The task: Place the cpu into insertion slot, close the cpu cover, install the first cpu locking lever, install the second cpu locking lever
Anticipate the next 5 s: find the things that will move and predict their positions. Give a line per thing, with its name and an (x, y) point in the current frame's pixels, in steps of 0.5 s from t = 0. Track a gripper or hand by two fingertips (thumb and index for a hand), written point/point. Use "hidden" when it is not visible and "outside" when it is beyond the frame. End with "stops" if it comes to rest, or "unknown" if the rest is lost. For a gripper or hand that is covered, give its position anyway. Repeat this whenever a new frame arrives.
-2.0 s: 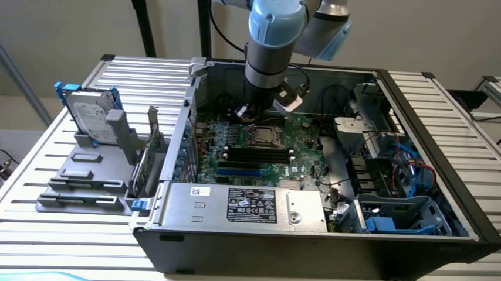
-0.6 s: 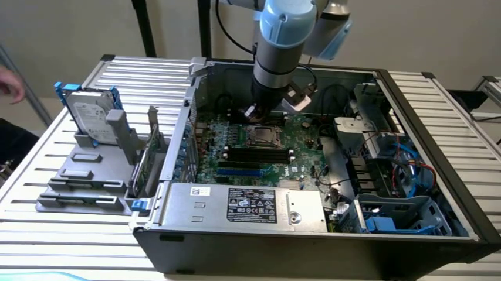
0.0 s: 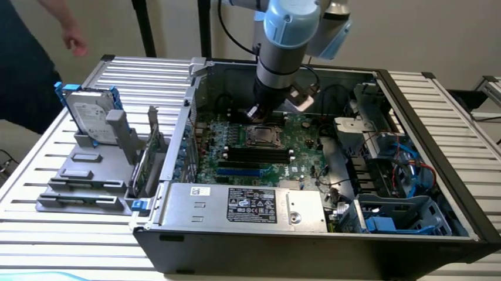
human hand: (68, 48)/(77, 55) (92, 32)/(99, 40) (96, 27)/(102, 36) outside outside outside outside outside outside outside outside

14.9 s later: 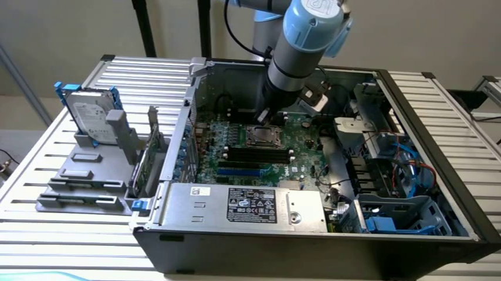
gripper: (266, 124)/(266, 124) (266, 126)/(266, 125) (263, 127)/(263, 127) (260, 127)/(260, 127) (259, 126)/(259, 126) (258, 127)/(258, 126) (256, 128)/(256, 128) (255, 131)/(255, 130) (254, 132)/(254, 132) stops

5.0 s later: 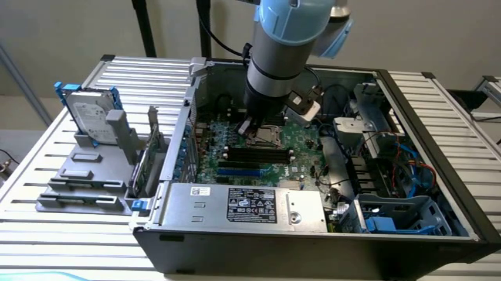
gripper: (252, 135)/(252, 135) (251, 136)/(251, 136) (249, 137)/(249, 136) (248, 138)/(248, 138) (245, 139)/(245, 138) (244, 140)/(244, 139) (243, 141)/(243, 141) stops

